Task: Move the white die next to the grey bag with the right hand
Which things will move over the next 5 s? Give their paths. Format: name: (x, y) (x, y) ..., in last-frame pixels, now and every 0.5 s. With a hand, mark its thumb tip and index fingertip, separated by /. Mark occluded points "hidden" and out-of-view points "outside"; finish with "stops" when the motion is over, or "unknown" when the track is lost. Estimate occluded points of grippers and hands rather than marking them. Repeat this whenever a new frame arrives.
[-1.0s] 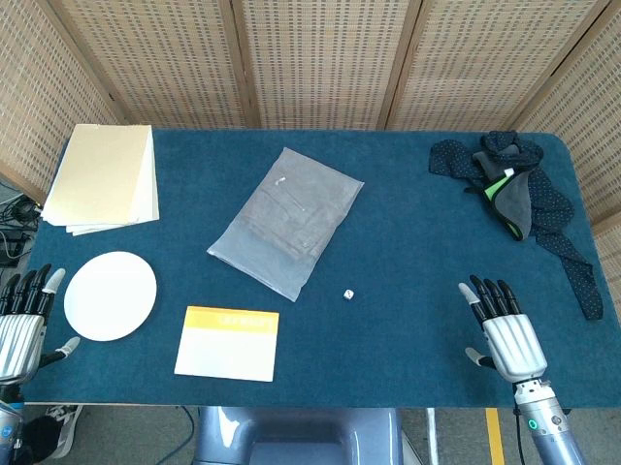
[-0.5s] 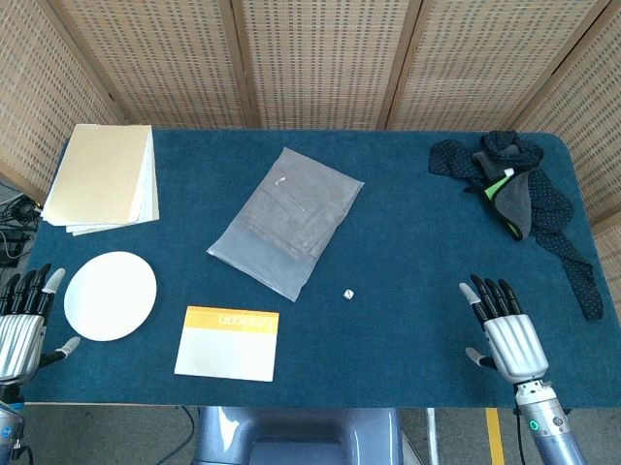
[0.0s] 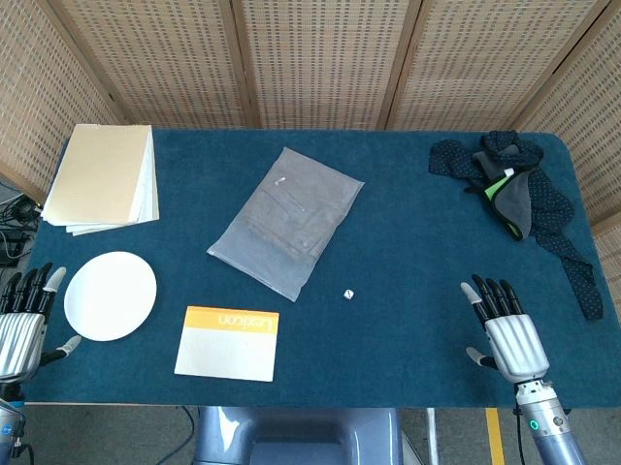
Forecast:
white die: (348, 294) (348, 294) (348, 294) (348, 294) (348, 294) (348, 294) (348, 294) (348, 294) (348, 294) (343, 287) (376, 260)
left robot hand: (79, 337)/(64, 268) (84, 334)/(70, 264) (83, 332)/(68, 262) (80, 331)/(64, 261) (81, 331)/(66, 261) (83, 330)/(69, 260) stops
right robot hand: (468, 349)/(462, 284) (426, 331)/(420, 274) (387, 319)/(382, 276) (362, 310)/(360, 278) (356, 305)/(356, 280) (354, 304)/(355, 281) (353, 300)/(355, 281) (348, 302)/(349, 288) (346, 301)/(348, 289) (343, 294)/(344, 281) (374, 267)/(378, 254)

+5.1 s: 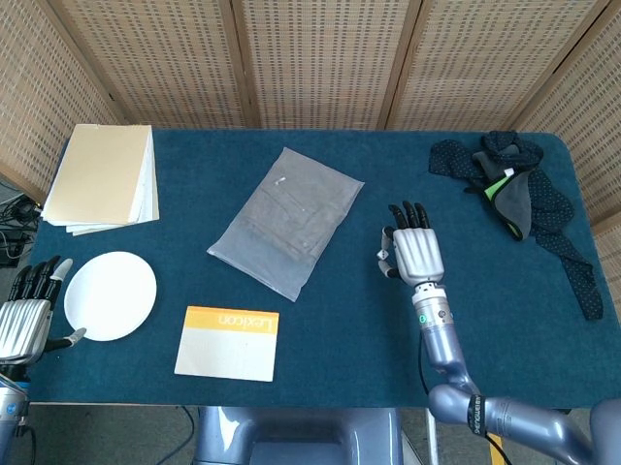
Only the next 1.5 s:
white die: (382, 255) (361, 238) (352, 221) (352, 221)
left robot hand: (84, 329)/(71, 260) (83, 329)/(69, 260) (82, 330)/(66, 260) (76, 338)/(59, 268)
right robot hand: (380, 262)/(384, 249) (387, 268)/(384, 229) (402, 281)/(399, 233) (450, 325)/(444, 265)

